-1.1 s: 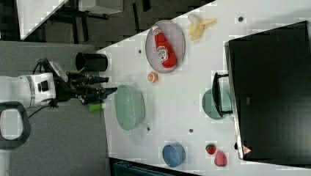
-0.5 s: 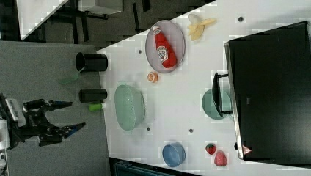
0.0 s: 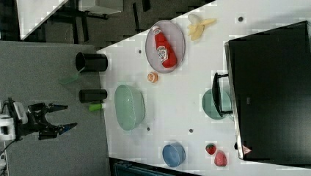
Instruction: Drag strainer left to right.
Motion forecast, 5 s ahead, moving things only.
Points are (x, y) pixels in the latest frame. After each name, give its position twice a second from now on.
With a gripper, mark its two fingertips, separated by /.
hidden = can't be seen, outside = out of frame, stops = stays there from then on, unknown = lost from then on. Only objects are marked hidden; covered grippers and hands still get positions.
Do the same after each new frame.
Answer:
green oval strainer: (130, 107) (130, 107) (130, 107) (131, 107) (131, 107) (134, 106) (139, 105) (148, 104) (160, 103) (171, 102) (181, 101)
black robot gripper: (68, 106)/(77, 124) (89, 106)/(94, 124) (105, 105)/(109, 123) (116, 103)/(119, 120) (127, 101)/(130, 118) (137, 99)/(139, 116) (143, 97)/(146, 115) (153, 95)/(156, 114) (166, 94)/(169, 114) (178, 92)/(182, 113) (191, 91)/(195, 113)

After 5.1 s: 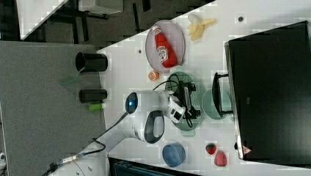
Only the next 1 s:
black robot gripper: (194, 91)/(198, 113) (160, 90)/(168, 108) (128, 90)/(140, 105)

